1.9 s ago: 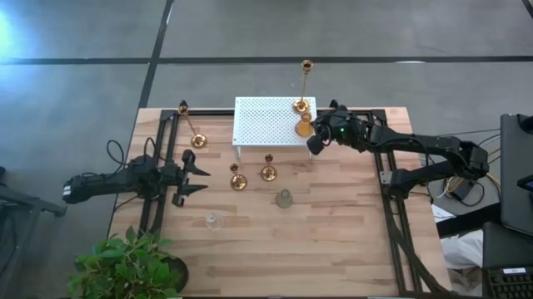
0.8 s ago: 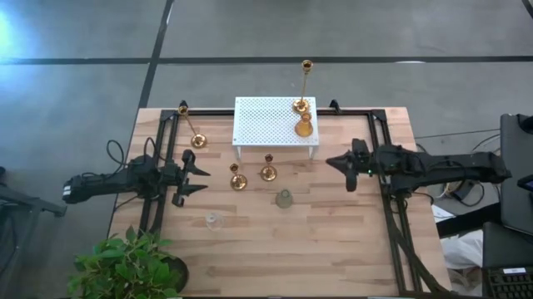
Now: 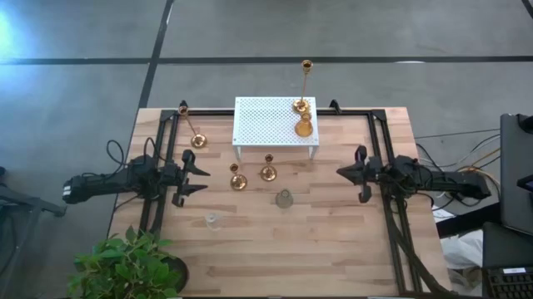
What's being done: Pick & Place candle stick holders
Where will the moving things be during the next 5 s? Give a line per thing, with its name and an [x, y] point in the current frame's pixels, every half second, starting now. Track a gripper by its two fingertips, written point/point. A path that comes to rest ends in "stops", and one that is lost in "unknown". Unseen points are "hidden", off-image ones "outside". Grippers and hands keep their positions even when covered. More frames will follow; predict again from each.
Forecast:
robot's left gripper: [211, 176]/[209, 187] [211, 176]/[209, 187] [211, 176]/[209, 187] [198, 146]/[199, 156] [184, 132]/[192, 136] [177, 129]/[186, 132] [182, 126]/[191, 129] [186, 123]/[195, 126] [186, 120]/[194, 123] [192, 121]/[193, 122] [194, 119]/[194, 119]

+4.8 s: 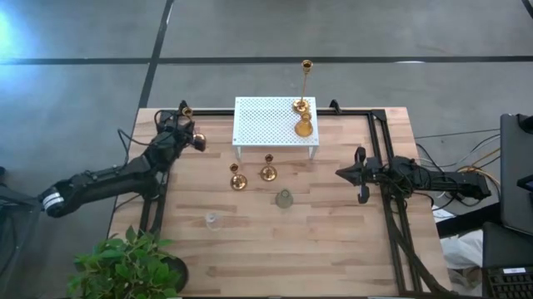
tall gold candlestick holder: [194, 128] [197, 115] [200, 102] [203, 95] [208, 96] [197, 108] [179, 123] [182, 135] [232, 136] [245, 108] [250, 90]
robot's left gripper: [194, 122]/[194, 122] [194, 111]/[195, 111] [196, 95]/[196, 95] [207, 85]/[208, 85] [206, 88]/[206, 88] [195, 99]/[195, 100] [178, 115]/[178, 115] [189, 122]/[189, 123] [230, 125]/[231, 126] [245, 91]/[245, 92] [248, 80]/[249, 81]

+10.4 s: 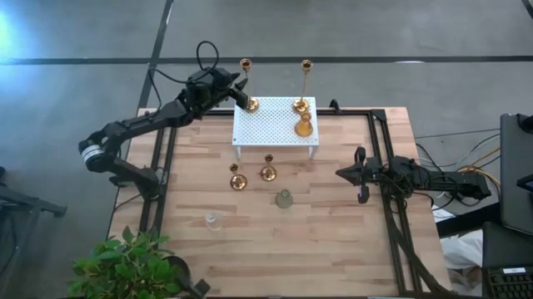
robot's left gripper: [238, 73]/[245, 78] [239, 83]/[246, 88] [223, 88]/[230, 95] [226, 120]/[228, 129] [213, 159]/[214, 168] [200, 188]/[197, 197] [191, 200]/[189, 208] [201, 211]/[200, 217] [207, 211]/[205, 223] [213, 213]/[210, 225] [221, 215]/[217, 227]

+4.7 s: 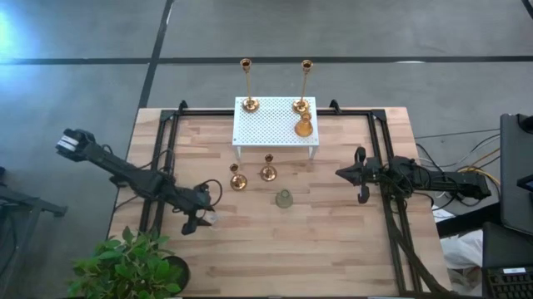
clear glass candle holder: [214, 221] [214, 220] [214, 220] [218, 213] [227, 198] [240, 177] [258, 146] [273, 127] [278, 112] [277, 105] [277, 106]
robot's left gripper: [216, 214]/[213, 226] [221, 215]/[218, 228] [221, 215]/[219, 223] [224, 213]/[223, 220] [233, 206]/[232, 214] [246, 163]/[247, 171] [262, 134]/[264, 141] [278, 115]/[282, 122] [282, 104]/[285, 110] [278, 97]/[282, 102] [279, 98]/[283, 104]

